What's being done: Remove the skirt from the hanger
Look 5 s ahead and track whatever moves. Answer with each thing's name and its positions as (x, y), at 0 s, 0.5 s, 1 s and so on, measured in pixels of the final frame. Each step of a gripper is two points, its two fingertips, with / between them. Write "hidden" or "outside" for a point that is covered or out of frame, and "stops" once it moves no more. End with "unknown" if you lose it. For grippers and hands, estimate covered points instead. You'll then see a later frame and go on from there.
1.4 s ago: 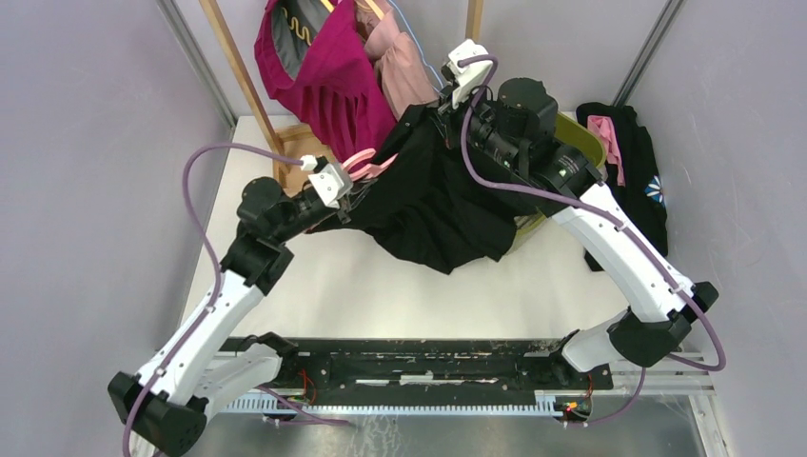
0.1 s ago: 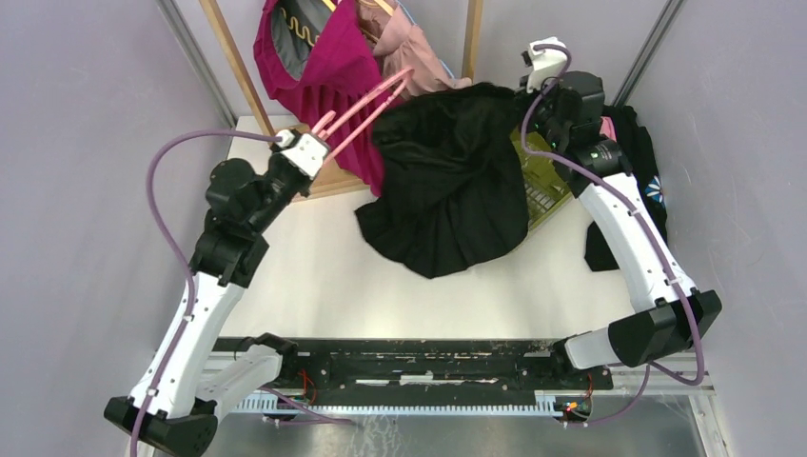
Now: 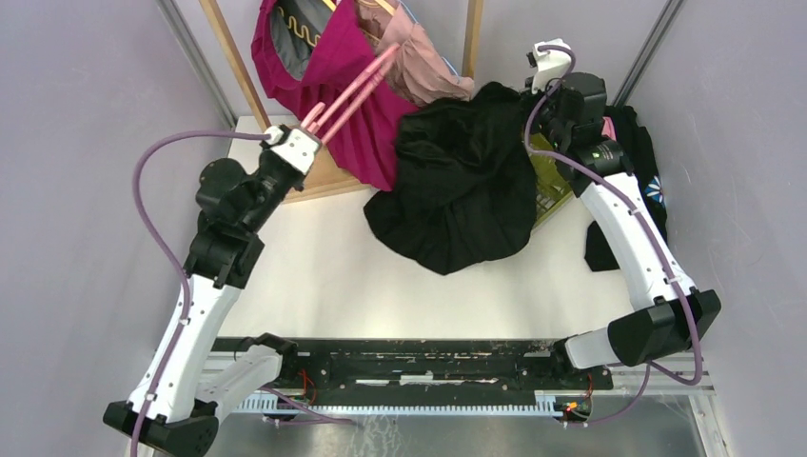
black skirt: (456, 181) (488, 163) (520, 145) (532, 127) (560, 102) (591, 96) (569, 91) (532, 138) (517, 166) (514, 174) (514, 174)
pink plastic hanger: (330, 122) (333, 130) (336, 138) (342, 143) (345, 150) (348, 151) (348, 151) (348, 151) (347, 154) (330, 165) (297, 157)
magenta pleated skirt: (330, 78) (332, 80) (334, 82) (335, 83) (334, 83) (334, 83) (334, 83) (334, 83) (333, 83) (330, 84) (315, 92)
robot's left gripper: (313, 133)/(313, 133) (312, 123)/(312, 123) (326, 142)/(326, 142) (334, 151)/(334, 151) (339, 158)/(339, 158) (341, 159)/(341, 159) (342, 158)/(342, 158) (343, 158)/(343, 158) (345, 159)/(345, 159) (326, 177)/(326, 177) (290, 157)/(290, 157)
robot's right gripper: (521, 102)/(521, 102) (524, 74)/(524, 74) outside outside outside outside outside (523, 91)/(523, 91) (541, 108)/(541, 108) (507, 134)/(523, 134) (495, 127)/(516, 125)

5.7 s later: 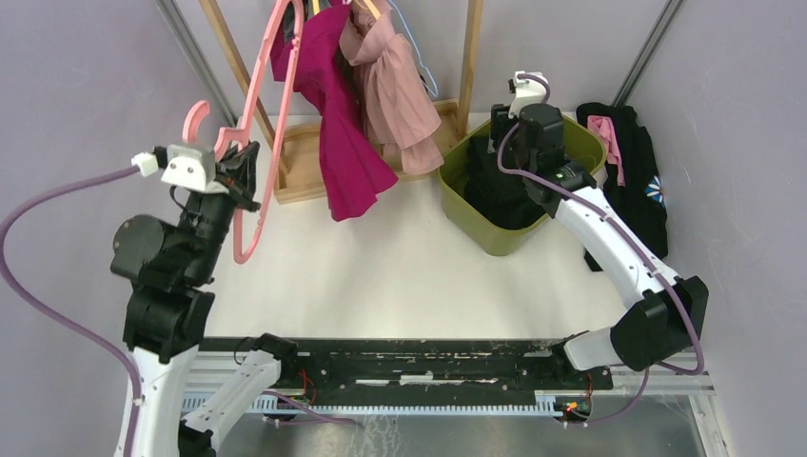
pink plastic hanger: (258, 120) (270, 86) (260, 61) (257, 44) (256, 33) (249, 30) (244, 35) (249, 48) (258, 50) (263, 36) (269, 33)
robot's left gripper: (256, 138)/(256, 138) (267, 94)/(267, 94) (250, 73)/(250, 73) (238, 30)/(238, 30) (247, 34)/(247, 34) (235, 31)/(235, 31) (230, 34)/(230, 34) (246, 76)/(246, 76) (253, 68)/(253, 68) (258, 29)/(258, 29) (255, 31)/(255, 31)
robot's right gripper: (493, 128)/(514, 126) (493, 129)/(514, 127) (493, 130)/(514, 127) (494, 129)/(515, 127) (499, 121)/(521, 119) (503, 122)/(525, 119) (504, 131)/(525, 128) stops

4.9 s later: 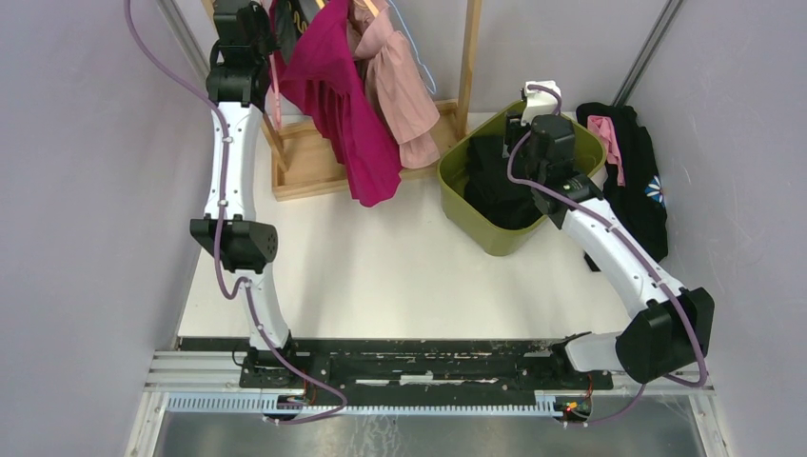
pink plastic hanger: (269, 30) (271, 44) (272, 57) (272, 53) (266, 35) (262, 33) (255, 31) (250, 30) (245, 30) (237, 30) (235, 30)
robot's left gripper: (256, 30)/(256, 30) (244, 51)/(244, 51) (254, 78)/(254, 78) (253, 51)/(253, 51) (248, 26)/(248, 26) (231, 17)/(231, 17) (232, 11)/(232, 11) (233, 12)/(245, 7) (233, 18)/(245, 14) (243, 15)/(244, 15) (252, 16)/(252, 16)
robot's right gripper: (510, 131)/(532, 129) (504, 135)/(525, 132) (509, 128)/(529, 127) (510, 129)/(531, 128) (510, 125)/(531, 124) (505, 124)/(524, 122) (500, 127)/(518, 125) stops

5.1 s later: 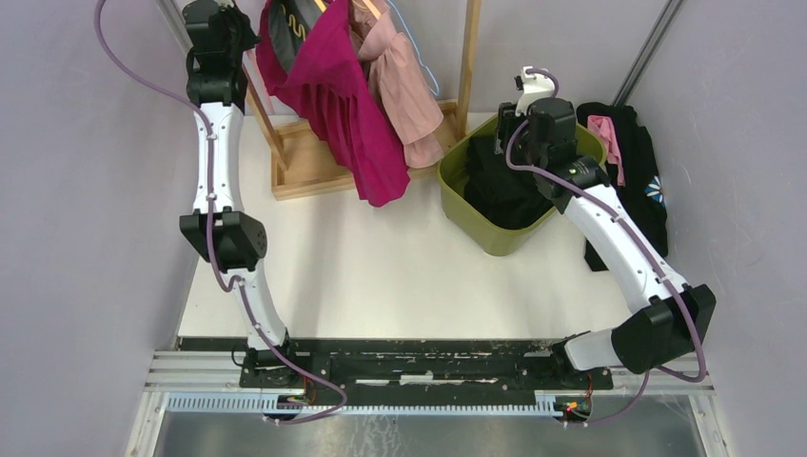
pink plastic hanger: (235, 30) (253, 33) (264, 36) (264, 38) (262, 37) (264, 35) (260, 34) (258, 35) (256, 35) stops
magenta pleated skirt: (335, 87) (338, 88) (340, 88) (341, 88) (341, 88) (339, 88) (338, 88) (338, 88) (339, 88) (335, 88) (318, 86)
robot's left gripper: (248, 20)/(249, 19) (255, 30)/(261, 28) (267, 42)/(275, 40) (264, 41)/(274, 38) (247, 28)/(268, 21) (239, 21)/(265, 13) (210, 5)/outside (274, 21)/(301, 15) (309, 22)/(333, 17) (323, 24)/(347, 18) (309, 37)/(336, 33)

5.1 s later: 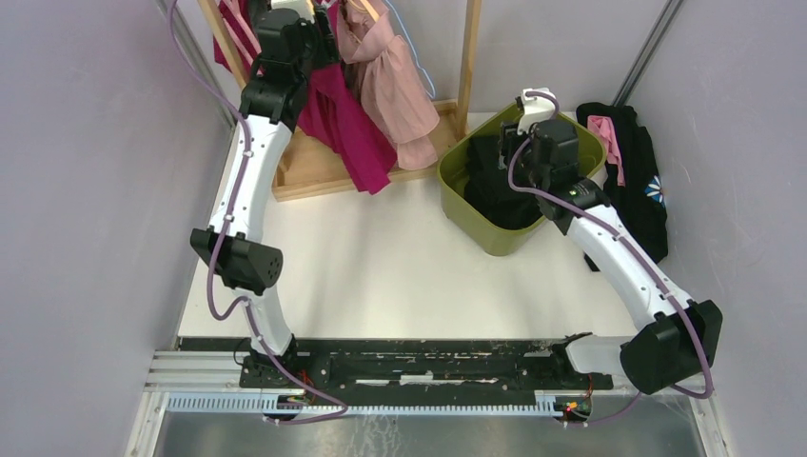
magenta pleated skirt: (315, 86) (309, 97) (308, 94) (283, 89) (291, 95) (299, 107) (304, 121) (312, 170) (333, 221) (354, 235) (354, 237)
wooden skirt hanger: hidden hidden hidden (277, 5) hidden hidden (300, 35) (316, 85) (349, 148) (377, 173) (380, 178)
robot's left gripper: (304, 41)/(331, 37) (286, 41)/(311, 37) (298, 41)/(321, 39) (301, 43)/(305, 43) (305, 42)/(310, 42) (313, 37)/(317, 37) (309, 73)/(314, 73) (312, 132)/(316, 133) (341, 196)/(344, 198) (355, 218)/(357, 220) (357, 221)/(359, 224)
robot's right gripper: (501, 143)/(519, 140) (501, 144)/(520, 140) (505, 143)/(524, 140) (506, 145)/(525, 141) (505, 145)/(524, 142) (505, 145)/(523, 142) (503, 146)/(522, 143) (493, 152)/(507, 147) (474, 154)/(488, 145) (460, 169)/(469, 156) (437, 173)/(444, 160)

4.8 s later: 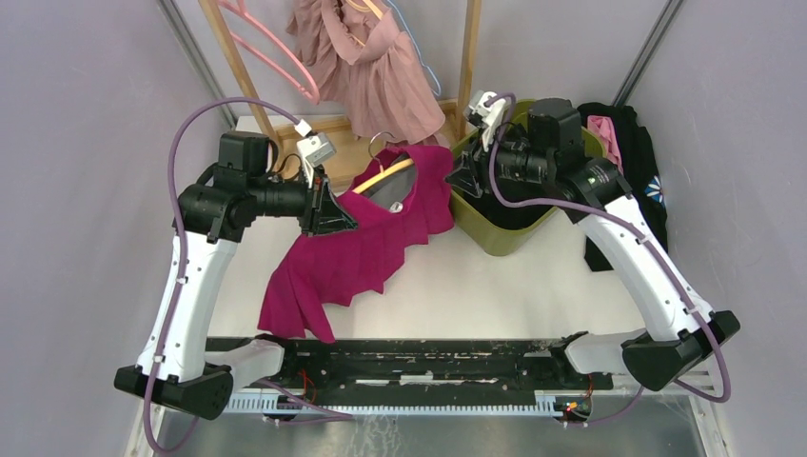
robot's right gripper: (445, 177)/(453, 164) (409, 169)/(417, 158) (402, 170)/(406, 166) (408, 168)/(408, 168) (357, 212)/(357, 212) (406, 175)/(413, 169) (415, 159)/(434, 146) (411, 168)/(433, 152) (403, 167)/(425, 151) (412, 166)/(412, 166) (387, 186)/(387, 186)

